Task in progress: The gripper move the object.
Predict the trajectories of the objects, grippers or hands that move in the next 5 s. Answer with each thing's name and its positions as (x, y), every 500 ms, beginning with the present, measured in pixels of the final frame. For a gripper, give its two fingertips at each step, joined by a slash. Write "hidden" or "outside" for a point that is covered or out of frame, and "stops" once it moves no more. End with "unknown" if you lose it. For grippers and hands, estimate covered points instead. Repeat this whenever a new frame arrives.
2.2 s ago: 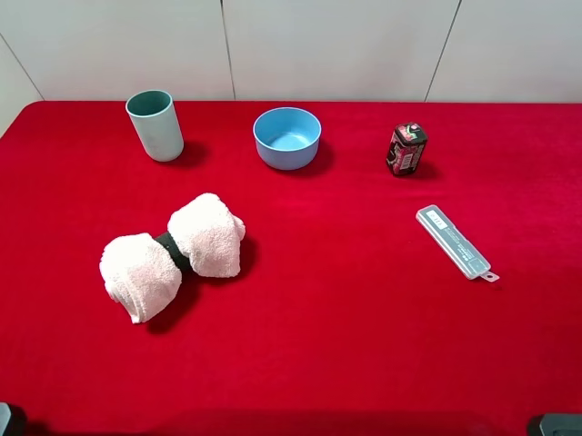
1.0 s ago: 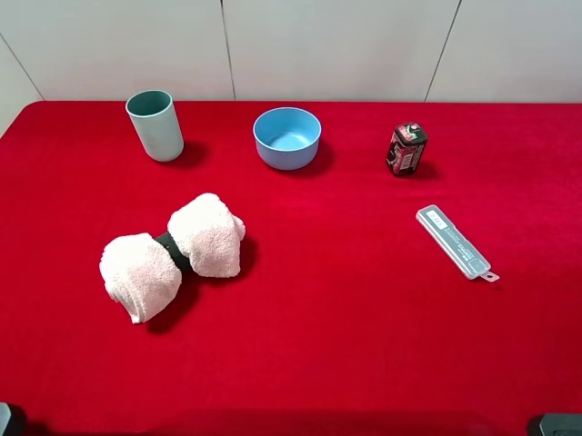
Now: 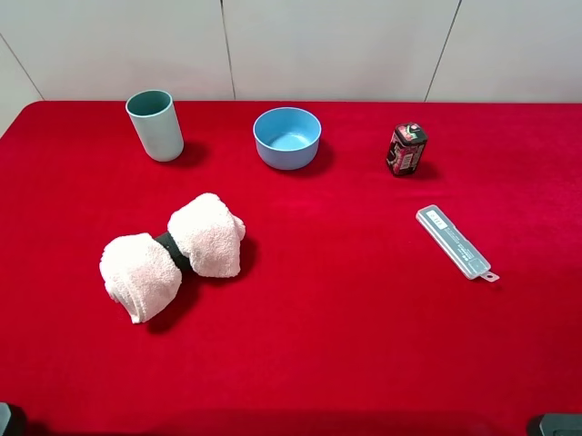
black robot gripper: outside outside outside (0, 27)/(57, 41) (27, 56)/(105, 72) (61, 73)/(129, 88) (100, 86)/(158, 102) (145, 96)/(195, 115) (155, 115)/(204, 134) (162, 128)/(207, 147) (166, 131)/(204, 146)

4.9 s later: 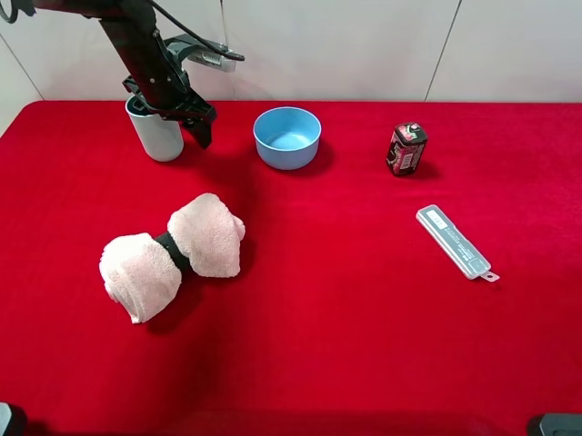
pale green cup: (155, 125) (162, 126) (166, 126) (159, 118) (158, 101) (170, 83) (232, 101) (306, 128) (359, 168) (389, 194) (407, 204)
black robot gripper: (165, 130)/(206, 147) (175, 131)/(192, 139) (179, 132)/(186, 135) (171, 124)/(179, 128) (171, 107)/(180, 110) (183, 86)/(192, 90) (246, 108)/(255, 113) (321, 141)/(330, 146) (371, 185)/(381, 190) (400, 213)/(409, 218) (416, 223)/(425, 228)

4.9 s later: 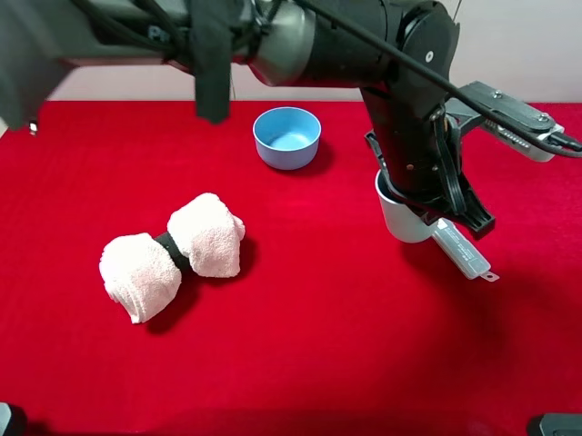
pale green cup: (410, 200) (397, 216) (400, 219) (404, 222) stops
black robot gripper: (420, 219)/(429, 224) (404, 234)/(412, 240) (401, 233)/(415, 245) (398, 233)/(419, 250) (403, 211)/(430, 235) (414, 178)/(445, 210) (426, 135)/(464, 169) (431, 47)/(476, 85) (316, 43)/(374, 84) (196, 42)/(267, 87) (96, 41)/(177, 89)

